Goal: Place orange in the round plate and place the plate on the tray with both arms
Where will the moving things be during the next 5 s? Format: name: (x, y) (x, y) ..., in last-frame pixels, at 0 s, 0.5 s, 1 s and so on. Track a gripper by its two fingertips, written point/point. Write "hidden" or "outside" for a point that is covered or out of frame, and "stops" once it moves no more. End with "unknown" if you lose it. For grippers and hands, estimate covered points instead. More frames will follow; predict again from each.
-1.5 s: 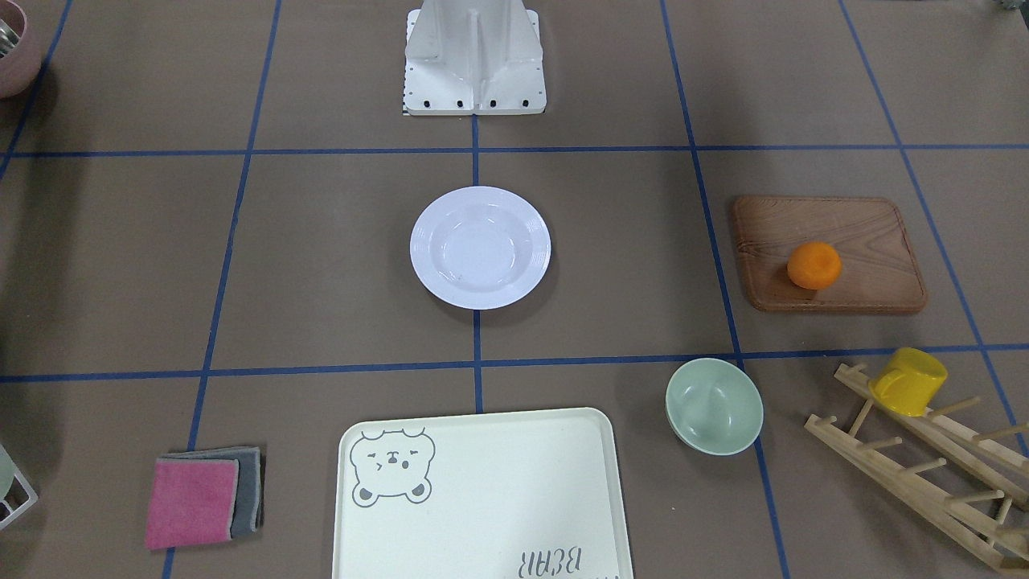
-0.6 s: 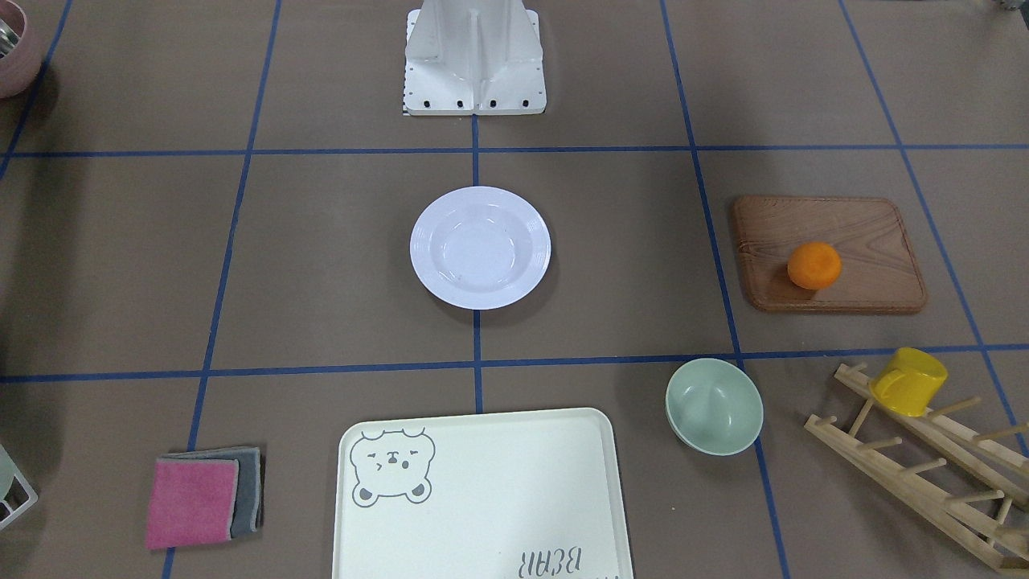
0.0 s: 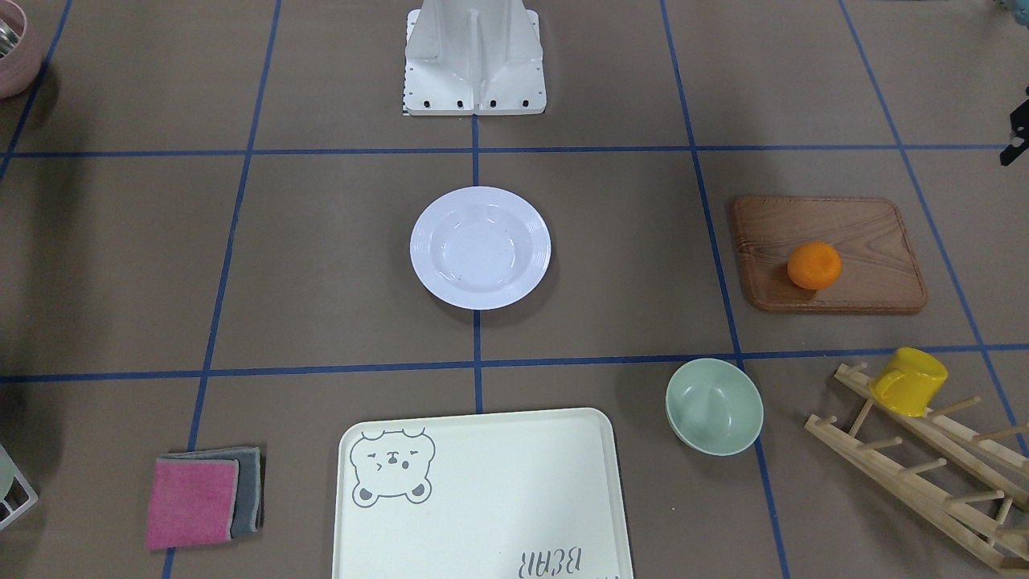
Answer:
orange: (814, 265) (814, 265) (814, 265) (814, 265) (802, 262) (757, 257) (616, 255) (506, 248) (477, 240) stops
robot's left gripper: outside/(1003, 163) (924, 226)/(863, 217) (863, 268)/(806, 261) (844, 277)/(789, 269) (837, 277)/(786, 271) (793, 270)/(745, 262) (642, 263)/(593, 261) (523, 256)/(475, 258) (499, 247)/(454, 250) (506, 248)/(451, 250) (610, 263)/(548, 260)

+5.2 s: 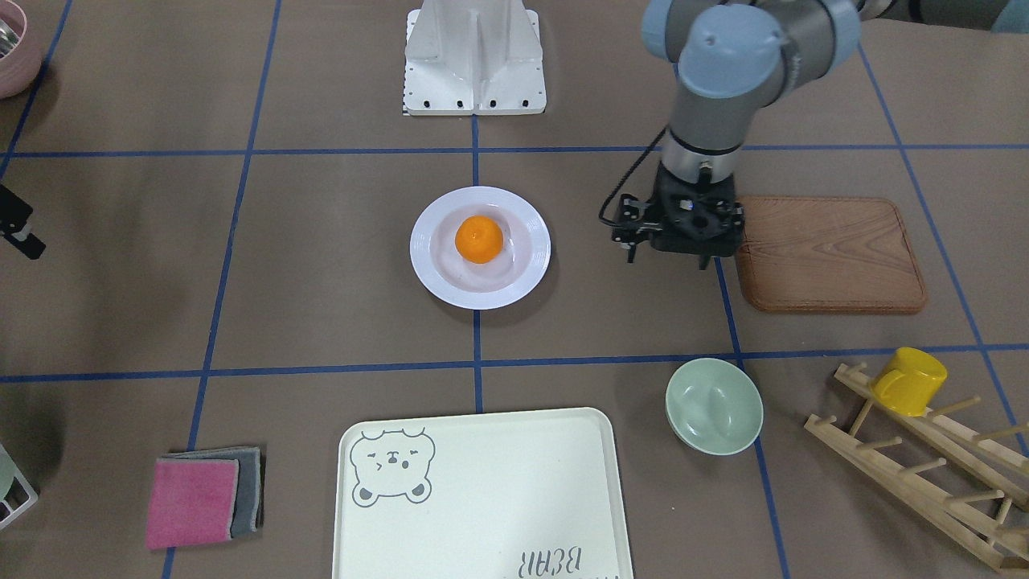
orange: (479, 240) (479, 240) (479, 240) (479, 240) (479, 240) (479, 240) (481, 245) (488, 259) (494, 273) (495, 300) (484, 361)
white round plate: (479, 246) (479, 246) (479, 246) (479, 246) (479, 246) (479, 246) (481, 248) (486, 252) (490, 256) (490, 276) (477, 334)
robot's left gripper: (695, 267)/(629, 261) (931, 266)/(854, 251) outside outside outside stops
robot's right gripper: (36, 254)/outside (126, 239)/(88, 247) (236, 227)/(212, 232) (341, 189)/(323, 198) (386, 182)/(372, 191) (416, 201)/(403, 204) (422, 218)/(406, 217) (443, 225)/(429, 224) (445, 229)/(438, 229) (444, 232)/(443, 232) (425, 248)/(425, 248)

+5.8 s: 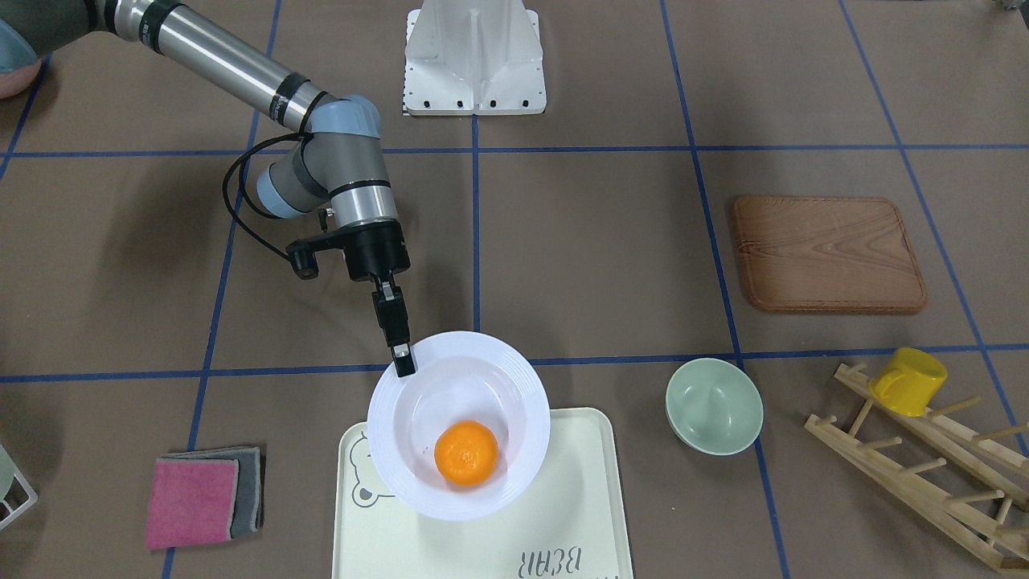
orange: (466, 454) (463, 508) (466, 541) (479, 530) (476, 525) (475, 520) (476, 513) (474, 518) stops
white round plate: (458, 425) (458, 475) (461, 507) stops
robot's right gripper: (408, 373)/(407, 373) (421, 442)/(421, 441) (423, 453)/(423, 451) (444, 419)/(433, 407) (431, 400)/(391, 384) (312, 397)/(247, 384) (82, 386)/outside outside outside outside outside

